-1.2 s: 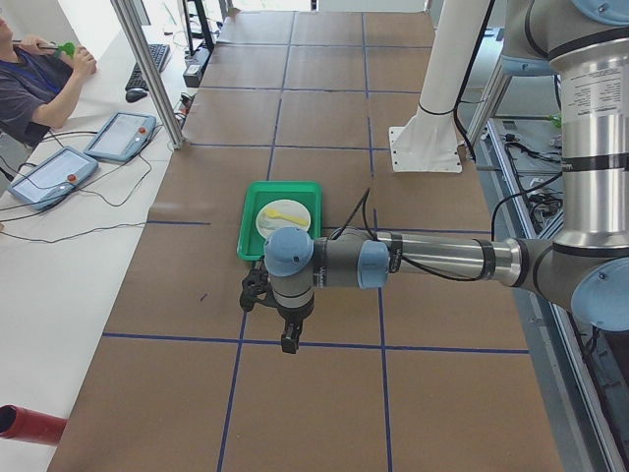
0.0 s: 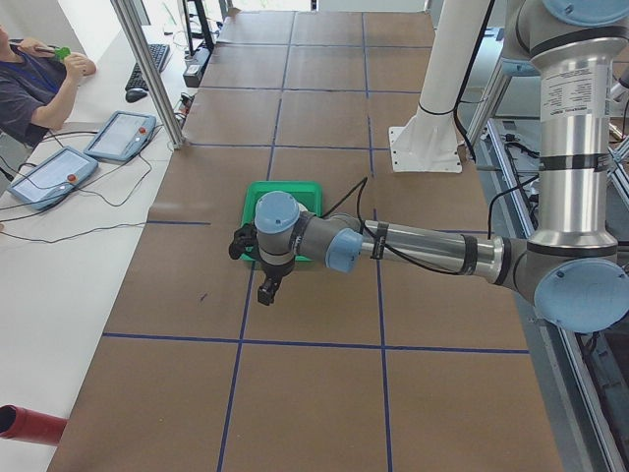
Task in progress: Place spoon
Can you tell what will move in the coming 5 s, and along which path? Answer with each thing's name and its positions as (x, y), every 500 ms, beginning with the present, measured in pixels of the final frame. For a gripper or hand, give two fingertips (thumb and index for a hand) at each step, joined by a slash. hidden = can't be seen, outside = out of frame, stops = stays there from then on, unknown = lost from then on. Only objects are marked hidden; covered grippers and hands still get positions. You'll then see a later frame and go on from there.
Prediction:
yellow plastic spoon: hidden hidden hidden (284, 216) (284, 216) (284, 216) (285, 217) (286, 217) (287, 216) (283, 203) (279, 190)
robot gripper: (263, 305)/(268, 300) (268, 271)/(272, 266) (272, 245)/(276, 240) (275, 226)/(278, 222) (278, 222)/(281, 218) (280, 224)/(283, 220) (282, 223)/(285, 219) (284, 221)/(287, 218) (286, 219)/(288, 216) (285, 206)/(286, 203) (284, 194)/(284, 191)
human hand on the left: (51, 46)/(51, 55) (53, 48)/(55, 56) (61, 54)/(61, 62) (75, 64)/(70, 72) (80, 67)/(73, 75) (82, 68)/(75, 76) (86, 71)/(79, 79) (90, 75)/(83, 82) (93, 77)/(86, 84) stops
human hand on the right: (66, 57)/(74, 54) (71, 58)/(77, 55) (83, 69)/(90, 66) (104, 89)/(111, 86) (109, 94)/(117, 91) (111, 95)/(119, 92) (113, 98)/(122, 95) (115, 101)/(124, 98) stops

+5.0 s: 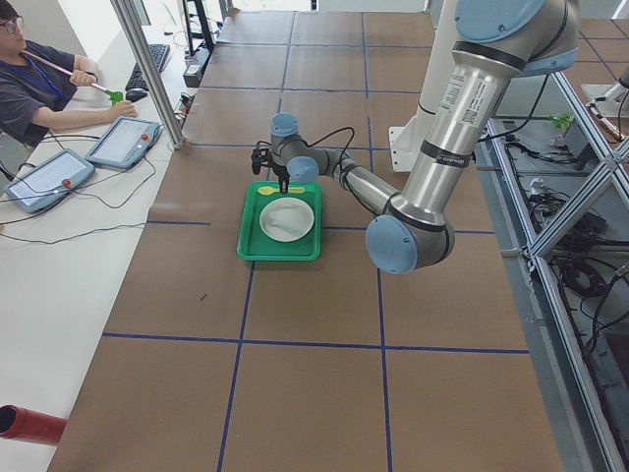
robot gripper: (284, 194)/(284, 191) (285, 195)/(285, 192) (287, 197)/(287, 193) (280, 196)/(281, 192) (273, 195)/(274, 190) (270, 227)/(271, 221) (270, 281)/(271, 274) (270, 323)/(272, 316) (271, 330)/(273, 324) (272, 338)/(275, 332) (273, 343)/(276, 337)

